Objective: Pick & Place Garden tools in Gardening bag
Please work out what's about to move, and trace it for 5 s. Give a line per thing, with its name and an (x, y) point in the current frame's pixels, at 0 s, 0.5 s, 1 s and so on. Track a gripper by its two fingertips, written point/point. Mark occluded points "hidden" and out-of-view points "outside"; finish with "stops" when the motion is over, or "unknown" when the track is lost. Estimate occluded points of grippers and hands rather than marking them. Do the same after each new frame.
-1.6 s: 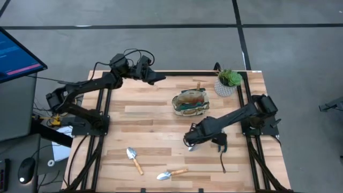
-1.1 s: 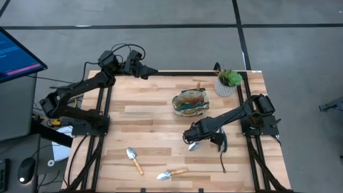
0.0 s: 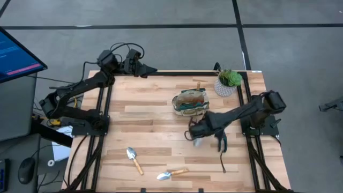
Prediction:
wooden-handled trowel: (202, 134) (192, 91) (184, 67) (181, 69) (181, 75) (181, 79) (181, 82) (181, 84) (184, 85) (183, 85) (181, 87)
robot's right gripper: (201, 127)/(203, 127) (192, 77)/(194, 77) (183, 63)/(185, 62) (180, 66)/(182, 65) (181, 72)/(183, 72) (180, 75)/(182, 74) (180, 77)/(182, 77) (180, 79)/(182, 78) (183, 80)/(185, 80) (182, 80)/(184, 79) (180, 84)/(181, 83)

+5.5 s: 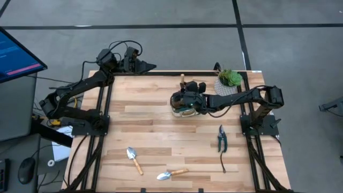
wooden-handled trowel: (182, 88) (183, 87) (181, 88) (180, 91) (180, 91) (181, 92) (181, 93) stops
robot's right gripper: (181, 83)/(183, 83) (182, 81)/(184, 81) (180, 83)/(182, 82) (179, 85)/(181, 84) (179, 86)/(181, 85) (177, 87)/(183, 85) (179, 81)/(186, 78) (177, 72)/(177, 72) (174, 80)/(174, 80) (178, 75)/(178, 75) (178, 81)/(178, 81)

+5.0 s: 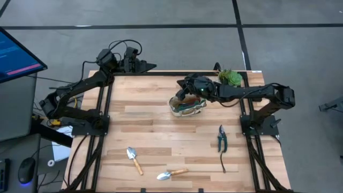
robot's left gripper: (155, 66)/(153, 66) (155, 66)/(153, 66) (155, 66)/(153, 66) (151, 68)/(149, 68) (146, 65)/(143, 65) stops
robot's right gripper: (178, 81)/(178, 81) (181, 79)/(181, 79) (181, 79)/(181, 79) (201, 91)/(201, 91) (226, 126)/(227, 125) (219, 135)/(228, 132) (219, 134)/(227, 133) (218, 134)/(225, 133) (220, 133)/(227, 131) (223, 147)/(225, 142) (232, 150)/(230, 143)

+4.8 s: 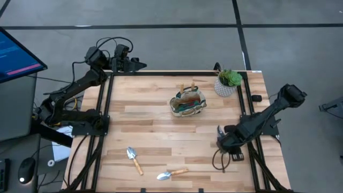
teal pruning shears: (222, 139) (219, 139) (210, 139) (209, 138) (210, 139) (205, 137) (196, 128) (197, 117) (207, 110) (214, 101) (221, 94)
robot's right gripper: (231, 151)/(230, 145) (232, 153)/(230, 147) (206, 149)/(205, 143) (211, 147)/(210, 142) (213, 150)/(211, 145) (208, 147)/(208, 146) (191, 135)/(191, 133) (196, 113)/(196, 111) (209, 113)/(208, 111) (214, 99)/(214, 98) (219, 97)/(219, 95)

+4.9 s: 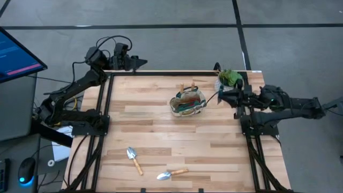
wooden-handled trowel: (182, 95) (182, 95) (182, 95) (182, 95) (182, 95) (182, 95) (181, 95) (181, 95) (177, 95) (173, 94) (173, 94)
teal pruning shears: (220, 94) (223, 94) (222, 93) (217, 92) (211, 91) (207, 92) (203, 96) (200, 100) (198, 101) (193, 99) (194, 98)
canvas gardening bag: (188, 103) (188, 103) (188, 103) (188, 103) (188, 103) (188, 103) (186, 103) (184, 103) (181, 103) (176, 102) (176, 102)
wooden-handled garden tool: (192, 94) (192, 94) (192, 94) (192, 94) (192, 94) (192, 94) (192, 95) (192, 96) (189, 96) (185, 94) (184, 94)
robot's right gripper: (218, 96)/(218, 94) (225, 94)/(225, 93) (225, 91)/(226, 90) (217, 90)/(217, 89) (210, 90)/(211, 89) (206, 91)/(206, 90) (202, 95)/(202, 94) (199, 99)/(199, 98) (197, 101)/(197, 100) (193, 99)/(192, 97) (193, 99)/(192, 97)

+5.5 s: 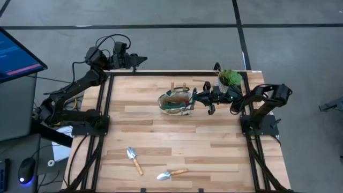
wooden-handled trowel: (173, 93) (173, 94) (169, 93) (168, 93) stops
teal pruning shears: (194, 98) (196, 98) (191, 98) (188, 100) (185, 101) (183, 102) (182, 102) (184, 102) (186, 103) stops
canvas gardening bag: (176, 102) (177, 102) (173, 102) (171, 102) stops
robot's left gripper: (146, 58)/(144, 58) (146, 58)/(144, 58) (146, 58)/(144, 58) (146, 59)/(144, 59) (146, 59)/(144, 59) (146, 59)/(144, 59) (146, 59)/(144, 59) (146, 60)/(144, 60) (143, 65)/(141, 65) (137, 65)/(134, 66) (126, 88)/(126, 88)
robot's right gripper: (193, 97)/(193, 96) (195, 98)/(195, 97) (190, 98)/(190, 96) (190, 96)/(190, 95) (186, 99)/(186, 98) (181, 102)/(181, 101) (181, 104)/(181, 102) (183, 102)/(182, 99) (187, 102)/(186, 96) (190, 101)/(190, 96) (195, 106)/(196, 99)

